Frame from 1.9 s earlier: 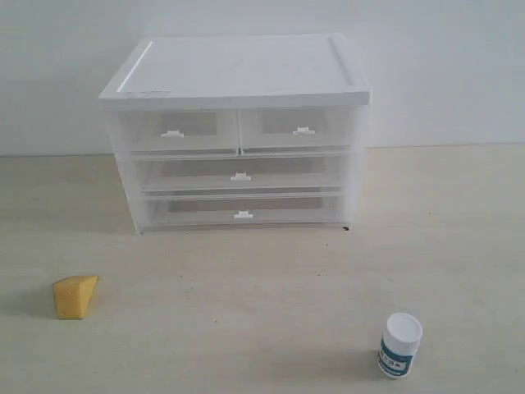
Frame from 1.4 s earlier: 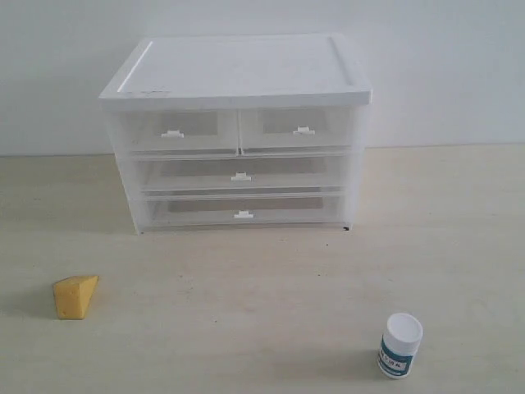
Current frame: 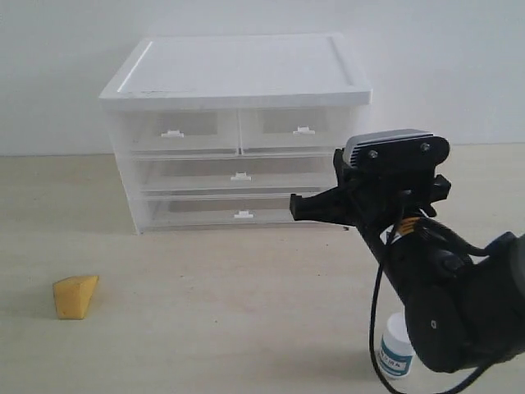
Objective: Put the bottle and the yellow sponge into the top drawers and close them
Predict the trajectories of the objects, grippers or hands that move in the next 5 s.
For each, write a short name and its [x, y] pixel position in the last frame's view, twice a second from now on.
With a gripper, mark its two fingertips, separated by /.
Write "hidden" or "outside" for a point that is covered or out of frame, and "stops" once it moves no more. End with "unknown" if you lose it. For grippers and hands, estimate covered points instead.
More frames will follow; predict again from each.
small clear plastic drawer: [295, 128] [295, 128] [295, 128] [295, 128] [295, 128] [300, 135] [304, 142] [305, 151] stops
robot's right gripper: [339, 155]/[339, 155] [290, 145]/[330, 141] [280, 149]/[331, 143] [281, 131]/[331, 130] [294, 130]/[331, 128] [297, 135]/[319, 133] [298, 159]/[322, 157] [291, 173]/[316, 171] [263, 196]/[326, 193] [258, 235]/[311, 219] [257, 295]/[257, 295]

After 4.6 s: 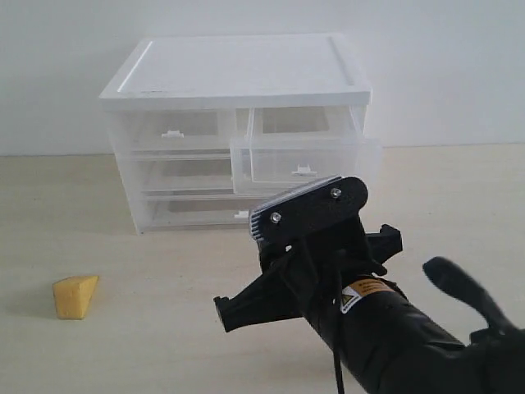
white bottle with teal label: hidden hidden hidden [399, 346] [397, 347] [383, 355] [377, 359] [377, 359] [382, 346] [364, 241] [326, 120]
robot's right gripper: [259, 242]/[288, 229] [266, 314]/[266, 314] [371, 334]/[371, 333] [392, 352]/[420, 301] [374, 361]/[404, 316] [377, 361]/[404, 315] [368, 353]/[400, 311] [355, 374]/[387, 334] [365, 369]/[384, 345] [354, 250]/[358, 214] [328, 133]/[333, 100]

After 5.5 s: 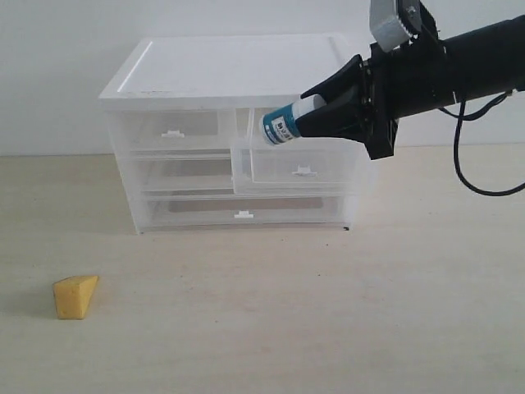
white bottle with teal label: [293, 120] [296, 119] [297, 124] [317, 158] [317, 158] [317, 158] [317, 158] [317, 158] [317, 158] [317, 158] [317, 153]
robot's right gripper: [296, 128]/[301, 105] [298, 126]/[306, 106] [297, 129]/[308, 113] [301, 121]/[323, 99] [340, 72]/[356, 67] [417, 21]/[417, 21] [399, 15]/[399, 15] [354, 146]/[354, 146] [353, 204]/[353, 204] [319, 174]/[319, 174] [310, 161]/[311, 161]

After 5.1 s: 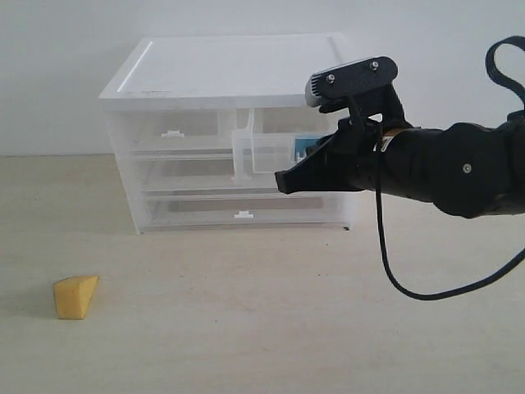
white bottle with teal label: [317, 150] [318, 140] [318, 140] [318, 140] [315, 128] [314, 124] stops
small clear plastic drawer: [303, 146] [302, 139] [302, 139] [302, 139] [298, 132] [296, 129] stops
robot's right gripper: [311, 153]/[311, 153] [321, 117]/[321, 117] [334, 196]/[334, 196] [317, 180]/[317, 180] [320, 146]/[320, 146] [318, 129]/[318, 128] [360, 219]/[360, 219] outside outside outside outside

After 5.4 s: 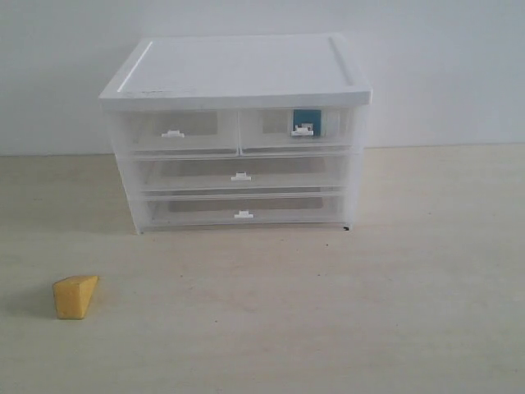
robot's left gripper: outside outside outside outside outside outside outside outside [53, 145]/[56, 145] [130, 155]/[133, 155] [158, 168]/[195, 178]

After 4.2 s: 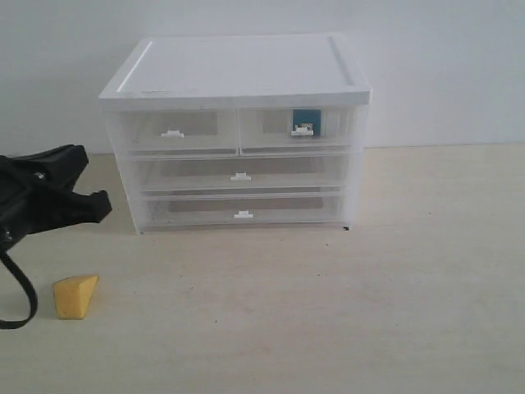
small clear plastic drawer: [176, 131] [176, 131] [176, 131] [176, 131] [176, 131] [176, 131] [176, 131] [171, 138] [165, 147] [163, 158] [164, 163]
robot's left gripper: [77, 156]/[81, 156] [135, 157]/[139, 157] [157, 161]/[214, 174] [131, 139]/[188, 142] [136, 133]/[191, 134] [142, 137]/[196, 137] [140, 131]/[187, 130] [158, 135]/[181, 136] [148, 154]/[175, 155] [148, 170]/[176, 171] [115, 178]/[190, 187]

